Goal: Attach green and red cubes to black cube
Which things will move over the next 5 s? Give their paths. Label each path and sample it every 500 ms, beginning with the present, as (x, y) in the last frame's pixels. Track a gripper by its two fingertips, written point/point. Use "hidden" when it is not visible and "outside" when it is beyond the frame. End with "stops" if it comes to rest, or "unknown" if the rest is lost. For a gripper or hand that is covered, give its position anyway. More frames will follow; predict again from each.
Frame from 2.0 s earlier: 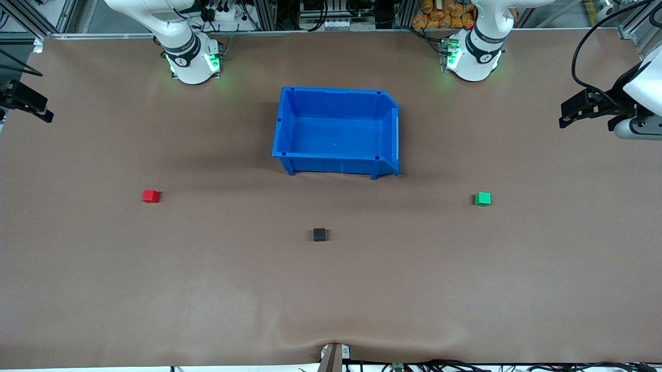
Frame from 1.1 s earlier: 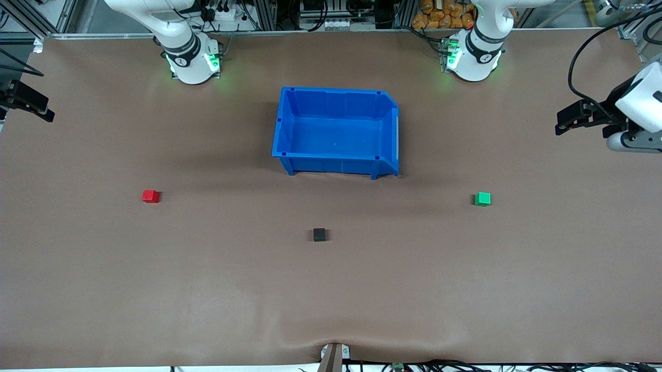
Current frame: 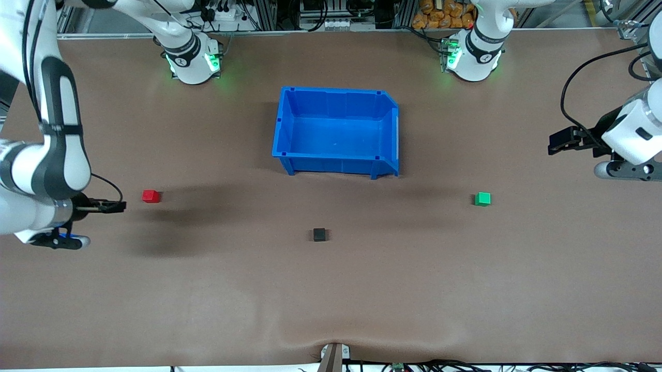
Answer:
red cube: (151, 196) (151, 196) (151, 196) (151, 199) (151, 204) (203, 214) (253, 229) (282, 233) (296, 234) (305, 234) (307, 235)
green cube: (483, 198) (483, 198) (483, 198) (483, 198) (483, 198) hidden hidden (474, 205) (446, 213) (413, 222) (387, 226)
robot's left gripper: (552, 155)/(595, 156) (540, 179)/(580, 180) (516, 198)/(551, 201) (490, 201)/(520, 204) (476, 203)/(504, 205) (471, 204)/(498, 206) (477, 205)/(489, 206) (473, 211)/(484, 210) (447, 225)/(456, 218) (416, 230)/(419, 219) (393, 234)/(392, 223)
robot's right gripper: (95, 202)/(125, 205) (119, 203)/(145, 208) (132, 199)/(156, 205) (148, 198)/(160, 200) (147, 204)/(157, 208) (202, 211)/(208, 220) (252, 224)/(255, 236) (286, 227)/(286, 239) (302, 230)/(302, 241) (308, 228)/(307, 241) (276, 236)/(275, 265)

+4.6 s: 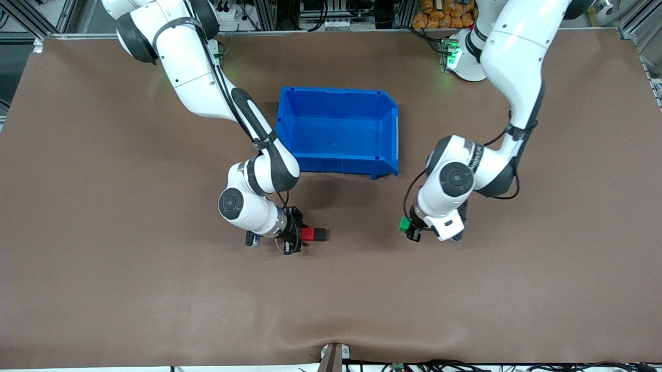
green cube: (407, 224) (383, 227) (358, 229) (347, 227) (340, 225) (337, 229) (334, 233) stops
robot's left gripper: (410, 231)/(412, 220) (388, 235)/(388, 223) (362, 234)/(362, 222) (347, 230)/(348, 219) (342, 230)/(342, 219) (337, 236)/(337, 225) (337, 244)/(337, 226) (341, 253)/(343, 227) (372, 262)/(381, 235) (450, 266)/(465, 238) (526, 239)/(550, 219)
robot's right gripper: (306, 228)/(305, 244) (263, 235)/(263, 265) (166, 221)/(178, 251) (41, 185)/(69, 200) outside/(31, 133) (19, 107)/(60, 111) outside/(42, 122) (1, 116)/(44, 121) (7, 117)/(50, 121) stops

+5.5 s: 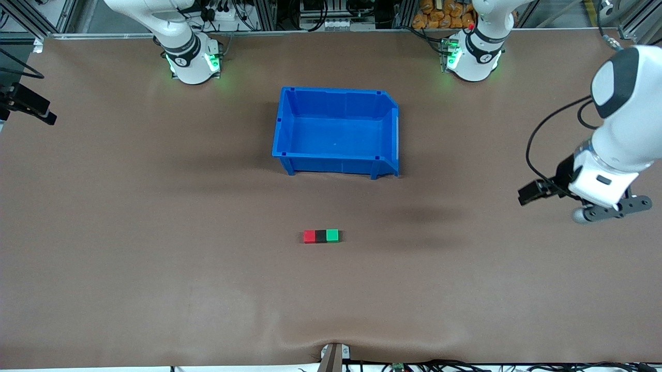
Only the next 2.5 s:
robot's left gripper: (525, 204)/(561, 196) (525, 181)/(566, 178) (553, 146)/(597, 147) (542, 130)/(586, 134) (544, 128)/(588, 131) (548, 126)/(592, 132)

